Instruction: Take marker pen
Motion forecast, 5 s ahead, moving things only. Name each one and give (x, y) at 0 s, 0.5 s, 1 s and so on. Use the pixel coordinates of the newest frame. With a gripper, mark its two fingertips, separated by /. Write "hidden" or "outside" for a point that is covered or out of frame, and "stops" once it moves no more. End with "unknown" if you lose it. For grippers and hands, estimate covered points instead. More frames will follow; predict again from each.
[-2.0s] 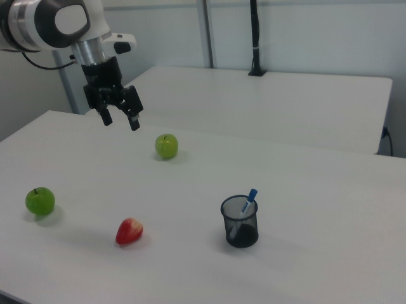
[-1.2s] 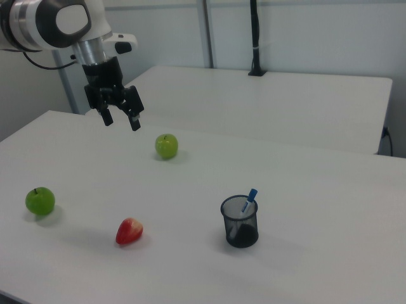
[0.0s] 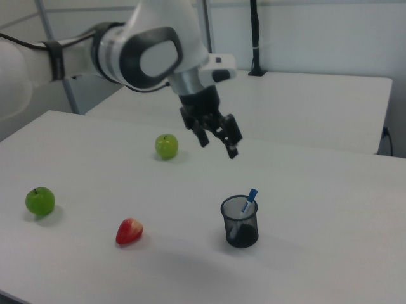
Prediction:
blue and white marker pen: (243, 213) (243, 213) (243, 213) (243, 213) (243, 214) (245, 218) (246, 218) (246, 201) (247, 180) (243, 165) (209, 164)
gripper: (232, 154)/(206, 145) (255, 166)/(228, 156) (265, 184)/(239, 174) (268, 196)/(244, 187) (261, 198)/(252, 194) (259, 197)/(254, 195) (259, 197)/(254, 195) (260, 191)/(255, 189) (260, 158)/(255, 157) (255, 138)/(250, 136) (225, 130)/(221, 129)

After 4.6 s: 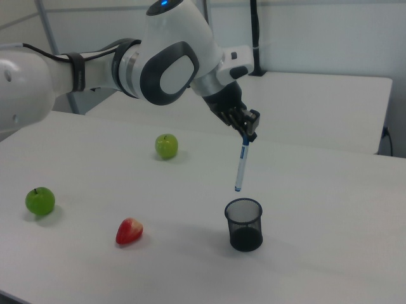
blue and white marker pen: (242, 163) (201, 164) (159, 165) (123, 168) (116, 185) (109, 201) (110, 204) (111, 207) stops
gripper: (254, 138)/(249, 136) (217, 128)/(213, 126) (167, 133)/(163, 132) (133, 149)/(129, 148) (121, 177)/(117, 175) (123, 185)/(118, 183) (126, 186)/(115, 182) (130, 183)/(107, 177) (133, 169)/(110, 163) (134, 137)/(110, 131) (128, 131)/(103, 125)

